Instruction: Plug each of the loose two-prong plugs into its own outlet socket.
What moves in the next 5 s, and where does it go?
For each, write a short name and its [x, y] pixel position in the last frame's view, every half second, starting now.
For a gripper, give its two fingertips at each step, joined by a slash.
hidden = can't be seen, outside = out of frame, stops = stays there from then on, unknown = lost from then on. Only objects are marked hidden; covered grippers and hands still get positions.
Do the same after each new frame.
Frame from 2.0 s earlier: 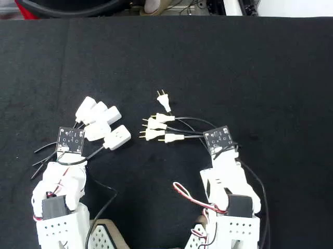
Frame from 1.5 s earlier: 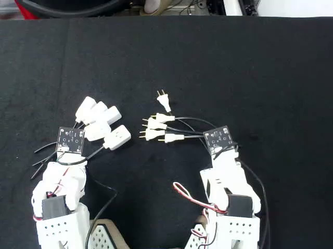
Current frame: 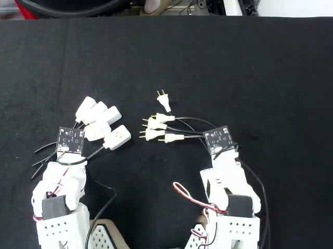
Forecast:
white outlet socket: [109, 117] [109, 117] [109, 117] [109, 117] [109, 117] [109, 117] [109, 117] [106, 112] stops
left gripper: [74, 157]/[79, 158] [77, 155]/[83, 156] [82, 145]/[94, 149] [94, 138]/[108, 150] [93, 131]/[106, 146] [91, 128]/[103, 143] [90, 126]/[102, 141] [89, 125]/[99, 137] [97, 129]/[107, 142] [114, 174]/[121, 189] [136, 174]/[141, 191]

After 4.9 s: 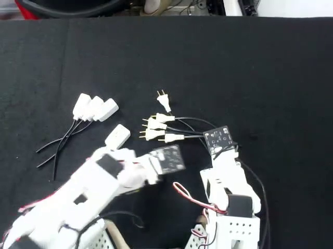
white outlet socket: hidden [147, 186] [152, 178] [154, 171] [153, 168] stops
white two-prong plug: [173, 138] [173, 138] [173, 138] [173, 138] [173, 138] [173, 138] [173, 137] [172, 137] [173, 137] [177, 140] [191, 144]
white two-prong plug: [153, 134] [153, 134] hidden hidden [153, 134] [153, 134] [153, 133] [153, 132] [153, 131] [153, 128] [153, 127]
left gripper: [133, 173]/[138, 189] [148, 180]/[156, 200] [145, 163]/[153, 180] [141, 149]/[151, 165] [127, 147]/[138, 161] [98, 153]/[112, 162] [91, 155]/[105, 163] stops
right gripper: [215, 158]/[220, 157] [221, 158]/[226, 157] [221, 158]/[226, 157] [221, 158]/[226, 157] [221, 158]/[227, 157] [212, 151]/[225, 152] [199, 144]/[211, 148] [184, 136]/[195, 145] [173, 131]/[181, 143] [176, 135]/[183, 144] [188, 142]/[195, 143]

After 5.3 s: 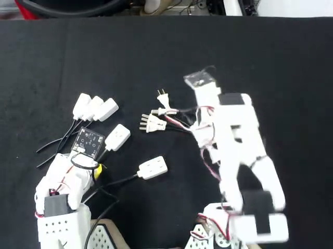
white two-prong plug: [209, 146] hidden hidden hidden hidden [196, 163] [196, 163] [194, 165] [192, 166] [191, 167] [200, 157]
right gripper: [204, 148]/[212, 142] [196, 153]/[204, 148] [188, 159]/[195, 153] [183, 163]/[191, 157] [185, 162]/[193, 157] [190, 163]/[198, 158] [191, 164]/[198, 159] [189, 165]/[197, 160] [187, 167]/[195, 162] [186, 168]/[194, 162] [195, 157]/[202, 152]

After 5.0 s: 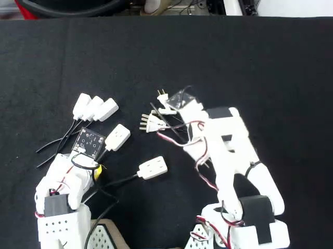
white two-prong plug: [200, 157] [194, 164] hidden hidden hidden hidden hidden hidden hidden hidden [199, 160]
right gripper: [195, 157]/[202, 152] [189, 165]/[197, 160] [193, 165]/[200, 160] [193, 165]/[201, 159] [194, 163]/[201, 158] [194, 163]/[202, 157] [193, 164]/[201, 159] [190, 168]/[198, 163] [190, 168]/[197, 163] [193, 165]/[201, 160] [197, 164]/[204, 159]

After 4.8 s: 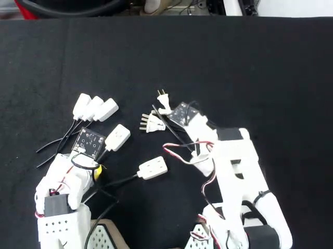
right gripper: [197, 164]/[204, 159] [197, 164]/[204, 159] [197, 164]/[204, 159] [196, 164]/[204, 159] [194, 166]/[202, 160] [191, 168]/[199, 162] [188, 170]/[196, 164] [191, 170]/[198, 164] [196, 168]/[203, 162] [198, 167]/[205, 160] [198, 166]/[205, 160]

